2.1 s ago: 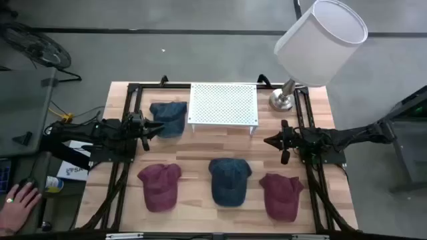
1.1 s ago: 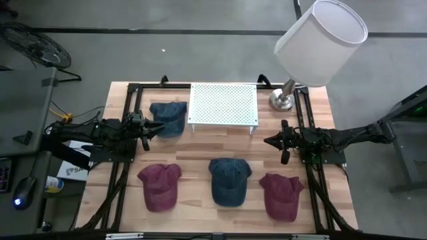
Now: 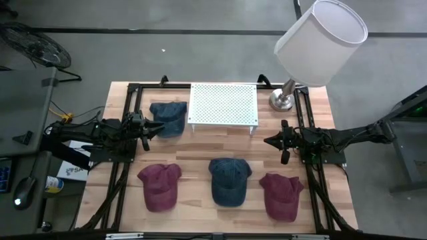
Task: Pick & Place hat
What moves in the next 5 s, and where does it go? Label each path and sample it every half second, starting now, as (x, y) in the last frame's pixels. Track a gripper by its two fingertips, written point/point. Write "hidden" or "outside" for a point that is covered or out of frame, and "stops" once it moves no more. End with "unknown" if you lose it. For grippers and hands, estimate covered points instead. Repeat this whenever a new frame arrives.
robot's right gripper: (263, 141)/(263, 141) (263, 141)/(263, 141) (263, 141)/(263, 141) (265, 143)/(265, 142) (266, 144)/(266, 144) (272, 155)/(272, 155) (285, 176)/(285, 171) (288, 180)/(290, 175) (286, 179)/(292, 176) (285, 186)/(292, 184) (280, 188)/(288, 186)

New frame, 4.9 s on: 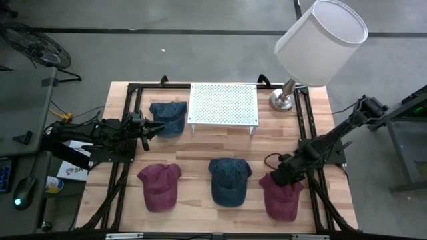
maroon baseball cap: (281, 197) (280, 197) (279, 198) (275, 187) (268, 165) (246, 141) (221, 116) (206, 102) stops
robot's right gripper: (281, 187)/(289, 185) (281, 187)/(285, 186) (281, 188)/(281, 188) (279, 178)/(279, 178) (274, 161)/(274, 161) (247, 132)/(247, 132) (215, 102)/(215, 102) (209, 90)/(209, 90) (208, 92)/(208, 92) (209, 88)/(209, 88) (208, 88)/(210, 88)

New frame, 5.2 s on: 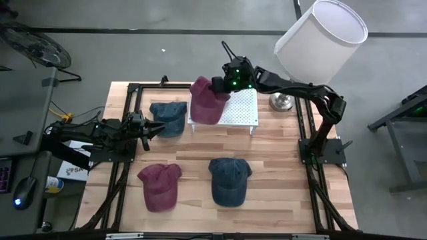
robot's right gripper: (208, 88)/(210, 88) (209, 81)/(213, 81) (209, 88)/(213, 86) (214, 108)/(217, 106) (231, 145)/(232, 140) (245, 165)/(241, 159) (233, 169)/(227, 165) (238, 168)/(231, 165) (237, 172)/(227, 166) stops

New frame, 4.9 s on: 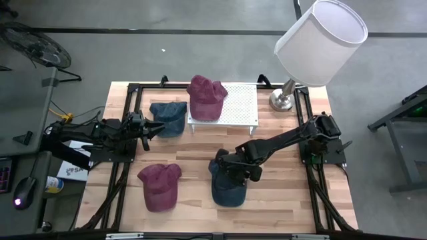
dark blue baseball cap: (230, 181) (230, 181) (228, 182) (230, 176) (232, 160) (233, 138) (236, 115) (237, 107) (238, 103) (238, 100) (236, 100)
robot's right gripper: (237, 173)/(227, 169) (234, 172)/(229, 170) (230, 171)/(229, 170) (234, 169)/(234, 169) (239, 161)/(239, 161) (239, 132)/(239, 132) (240, 107)/(240, 107) (243, 96)/(243, 96) (244, 95)/(244, 95) (241, 93)/(241, 93) (238, 92)/(238, 92)

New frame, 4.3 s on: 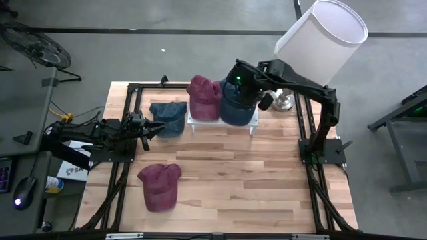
robot's right gripper: (241, 94)/(241, 94) (240, 94)/(240, 94) (240, 91)/(238, 89) (243, 89)/(240, 84) (246, 97)/(247, 91) (243, 120)/(246, 114) (236, 140)/(239, 135) (242, 148)/(243, 144) (259, 147)/(259, 142) (265, 147)/(265, 142) (270, 146)/(269, 141)

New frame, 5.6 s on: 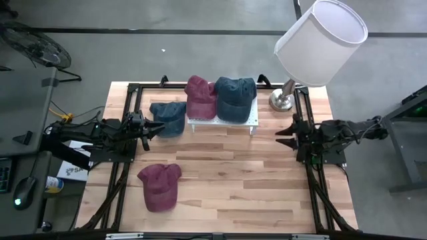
robot's left gripper: (165, 124)/(165, 127) (165, 124)/(165, 127) (165, 124)/(165, 127) (165, 124)/(165, 127) (165, 124)/(165, 127) (165, 124)/(165, 127) (165, 124)/(165, 127) (165, 124)/(165, 127) (166, 130)/(166, 133) (166, 132)/(166, 135) (156, 144)/(159, 150)
robot's right gripper: (275, 140)/(275, 135) (276, 132)/(276, 127) (269, 138)/(268, 133) (268, 135)/(268, 129) (268, 138)/(268, 132) (268, 142)/(268, 136) stops

